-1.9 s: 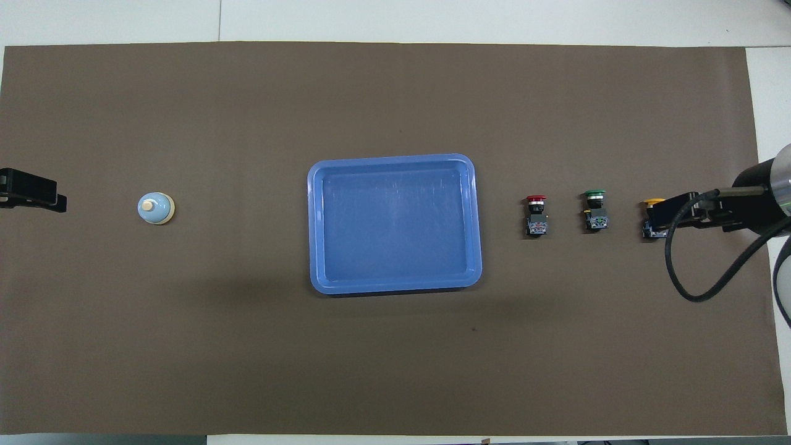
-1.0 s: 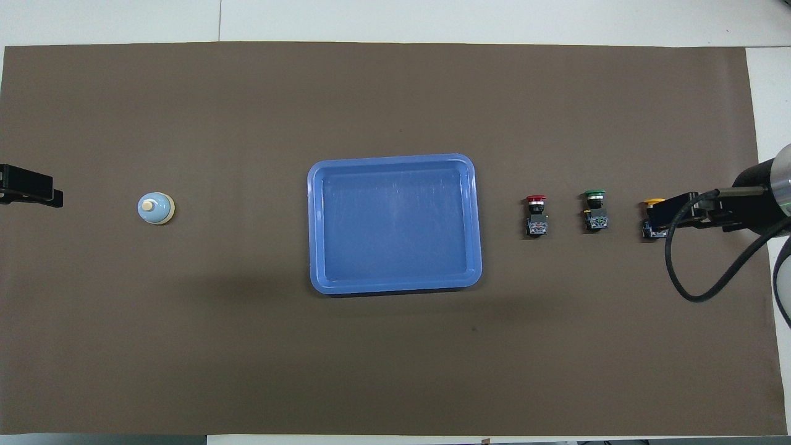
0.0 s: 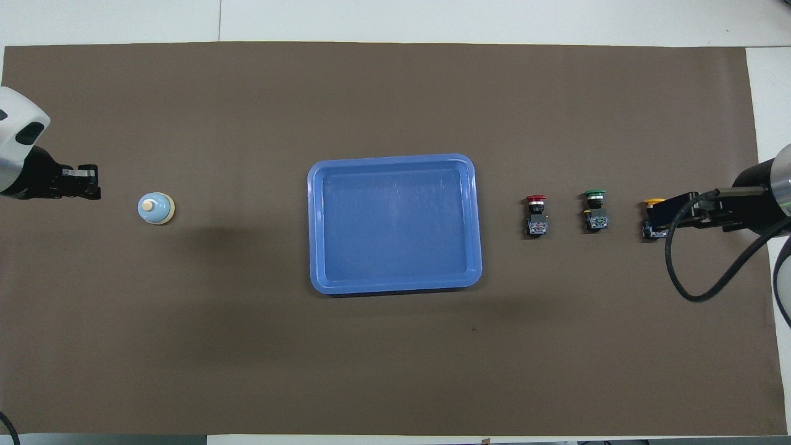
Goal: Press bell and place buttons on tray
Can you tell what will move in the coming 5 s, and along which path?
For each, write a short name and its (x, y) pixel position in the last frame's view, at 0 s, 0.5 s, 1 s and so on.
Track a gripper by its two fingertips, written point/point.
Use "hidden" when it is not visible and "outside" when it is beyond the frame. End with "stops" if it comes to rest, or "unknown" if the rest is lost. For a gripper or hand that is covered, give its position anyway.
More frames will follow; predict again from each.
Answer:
robot's left gripper: (79, 192)/(79, 192) (115, 199)/(114, 199) (133, 206)/(132, 206) (136, 205)/(136, 205) (110, 190)/(89, 193) (89, 203)/(29, 212) (72, 229)/(8, 237) (92, 231)/(28, 237) (88, 217)/(25, 224) (94, 215)/(30, 221) (87, 212)/(22, 218)
robot's right gripper: (725, 222)/(658, 222) (725, 222)/(658, 222) (725, 222)/(658, 222) (725, 222)/(658, 222) (725, 222)/(658, 222) (737, 215)/(671, 215) (727, 196)/(673, 193) (690, 203)/(643, 200) (693, 214)/(649, 215) (680, 219)/(646, 220) (659, 212)/(640, 213)

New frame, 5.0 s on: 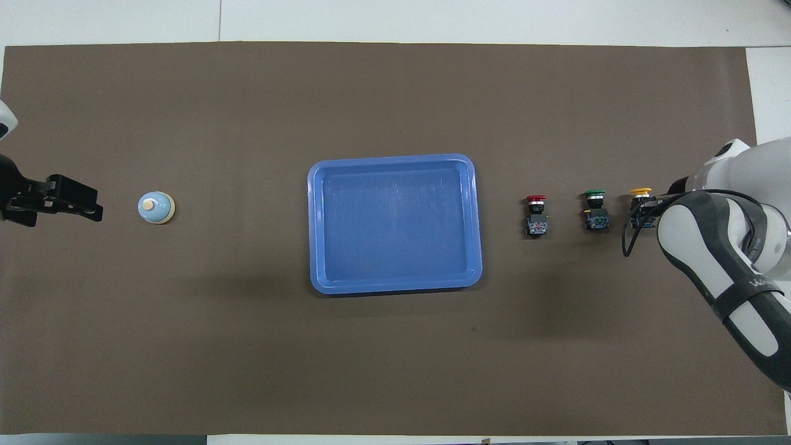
yellow push button: (643, 209) (554, 183) hidden hidden (447, 216) stops
green push button: (596, 210) hidden (596, 210) (596, 210) hidden (596, 210) (596, 210) (595, 210) (590, 210) (588, 194) hidden
robot's right gripper: (656, 210)/(637, 211) (558, 191)/(536, 190) (463, 213)/(443, 211) (461, 219)/(431, 217) (506, 203)/(460, 201) (640, 196)/(592, 195) (639, 208)/(594, 206) (618, 209)/(575, 207) (601, 217)/(575, 217) (599, 206)/(580, 205) (478, 206)/(457, 205)

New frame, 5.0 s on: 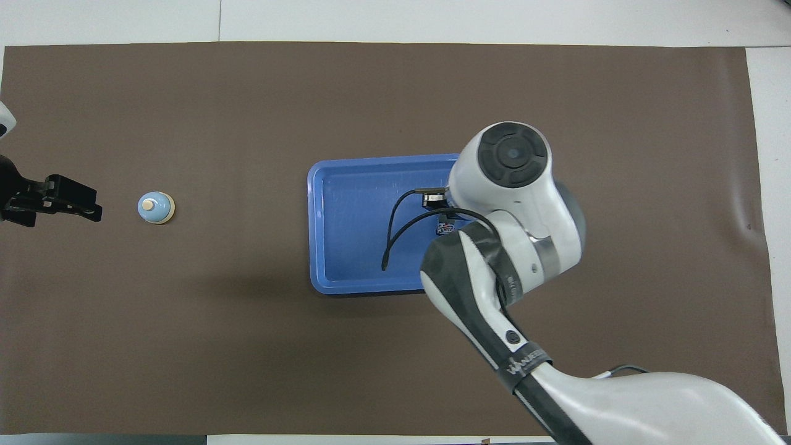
red push button: hidden (536, 216) (536, 216) (536, 216) (536, 216) hidden hidden (536, 216) (534, 215) (510, 195) hidden
robot's right gripper: (466, 208)/(445, 207) (425, 212)/(406, 212) (421, 220)/(402, 219) (411, 230)/(392, 230) (425, 228)/(386, 227) (526, 181)/(477, 179) (558, 200)/(514, 198) (558, 218)/(514, 217) (549, 228)/(522, 227) (525, 206)/(506, 206) (411, 215)/(390, 214)

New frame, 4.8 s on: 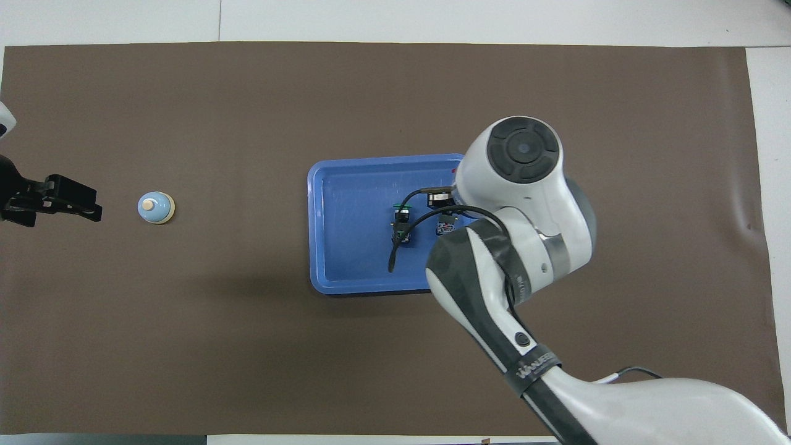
robot's right gripper: (469, 206)/(448, 206) (378, 228)/(358, 228) (370, 229)/(350, 229) (373, 236)/(354, 236) (382, 237)/(346, 236) (452, 190)/(397, 185) (640, 177)/(572, 182) (747, 192)/(678, 192) (764, 193)/(695, 191) stops

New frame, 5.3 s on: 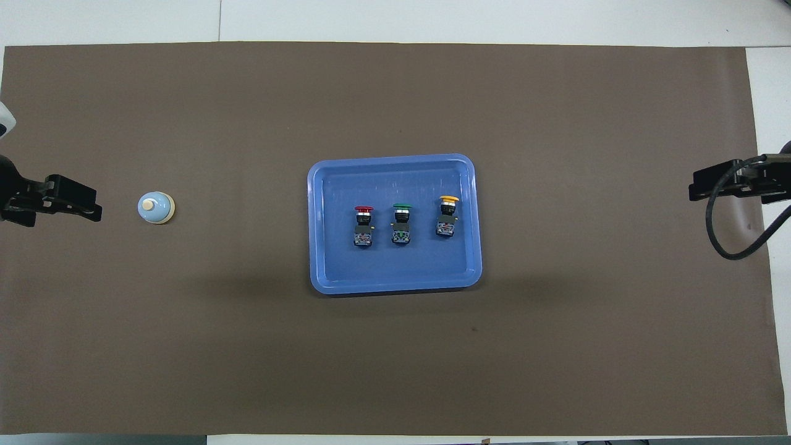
robot's left gripper: (86, 212)/(21, 218) (86, 210)/(24, 218) (80, 208)/(72, 210) (115, 200)/(114, 200) (131, 202)/(131, 202) (136, 205)/(136, 205) (116, 190)/(104, 192) (109, 191)/(55, 197) (90, 209)/(30, 220) (93, 219)/(30, 228) (92, 221)/(28, 230)

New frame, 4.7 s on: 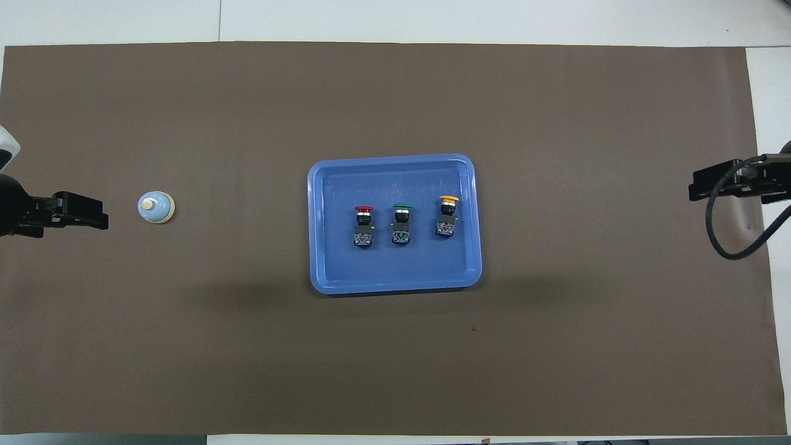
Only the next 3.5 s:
robot's left gripper: (93, 220)/(30, 229) (90, 223)/(25, 232) (87, 221)/(22, 229) (96, 220)/(32, 227) (93, 210)/(29, 217) stops

